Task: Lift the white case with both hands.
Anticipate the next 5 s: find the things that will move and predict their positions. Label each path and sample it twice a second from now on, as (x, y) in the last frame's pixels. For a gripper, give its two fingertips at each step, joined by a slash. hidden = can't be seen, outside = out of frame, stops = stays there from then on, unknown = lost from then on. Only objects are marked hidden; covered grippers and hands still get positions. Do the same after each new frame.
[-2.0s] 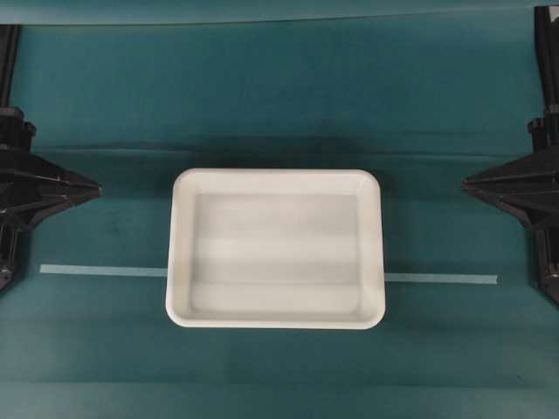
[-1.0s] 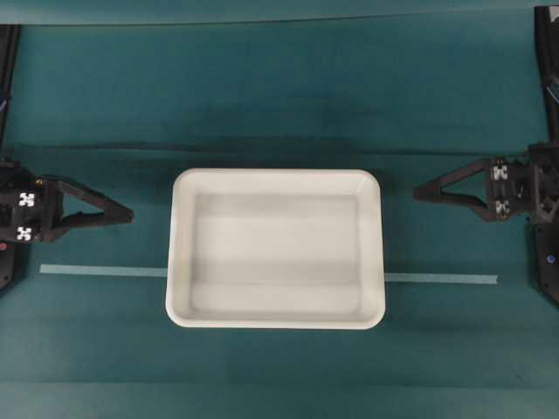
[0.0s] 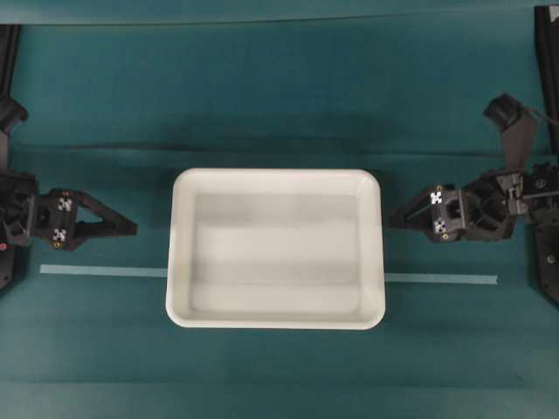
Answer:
white rectangular case: (276, 248) (276, 248) (276, 248) (276, 248) (276, 248) (276, 248) (276, 248) (276, 248) (277, 248) (278, 241) (280, 231)
robot's left gripper: (137, 227)/(149, 234) (133, 229)/(145, 235) (149, 234)/(160, 240) (170, 243)/(184, 250) (175, 245)/(189, 252) (174, 243)/(190, 250) (182, 247)/(184, 248) (182, 246)/(185, 247) (185, 245)/(188, 246) (190, 240)/(192, 241) (189, 231)/(192, 231)
robot's right gripper: (381, 220)/(408, 220) (387, 226)/(409, 230) (376, 229)/(397, 233) (363, 230)/(385, 234) (361, 231)/(382, 235) (356, 233)/(377, 236) (368, 240)/(372, 241) (366, 241)/(371, 242) (365, 241)/(370, 242) (367, 243)/(371, 244) (369, 232)/(374, 234)

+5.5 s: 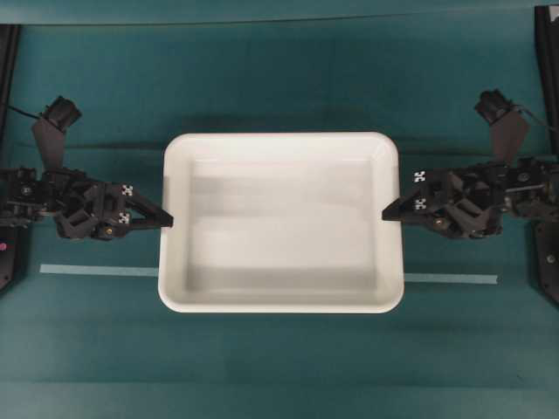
white rectangular case: (281, 222) (285, 212) (296, 205) (303, 196) (304, 169) (310, 149) (312, 156) (304, 179) (296, 203) (290, 222) (283, 233)
robot's left gripper: (181, 225)/(184, 225) (177, 209)/(179, 208) (181, 210)/(183, 209) (180, 201)/(182, 199) (164, 162)/(164, 160) (160, 151)/(160, 149) (158, 146)/(158, 144) (163, 161)/(164, 159) (183, 200)/(185, 199) (185, 223)/(188, 222) (181, 238)/(184, 237)
robot's right gripper: (378, 210)/(383, 213) (391, 207)/(396, 209) (411, 193)/(414, 197) (426, 181)/(429, 185) (438, 160)/(440, 165) (478, 129)/(477, 135) (475, 136)/(475, 142) (460, 151)/(461, 156) (407, 199)/(412, 201) (393, 215)/(399, 217) (379, 227)/(385, 228)

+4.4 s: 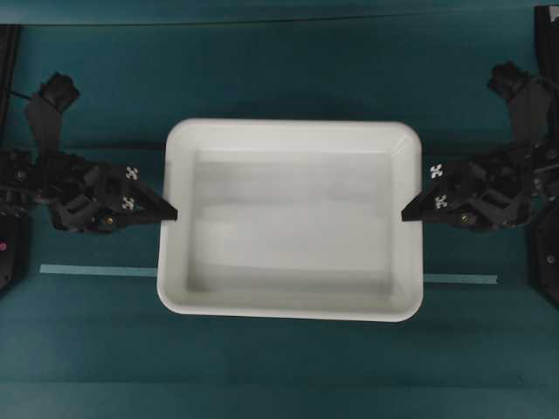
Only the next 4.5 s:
white rectangular case: (291, 219) (286, 231) (277, 238) stops
robot's left gripper: (185, 220)/(188, 219) (182, 235)/(185, 235) (174, 242)/(177, 242) (174, 243)/(177, 243) (174, 242)/(177, 242) (173, 241)/(179, 241) (152, 241)/(192, 239) (157, 218)/(185, 222) (129, 186)/(141, 213) (102, 150)/(98, 208)
robot's right gripper: (396, 212)/(402, 213) (382, 225)/(388, 225) (372, 233)/(378, 233) (371, 236)/(378, 236) (371, 236)/(378, 236) (366, 236)/(385, 236) (364, 238)/(405, 237) (376, 218)/(413, 211) (397, 192)/(418, 157) (429, 192)/(435, 133)

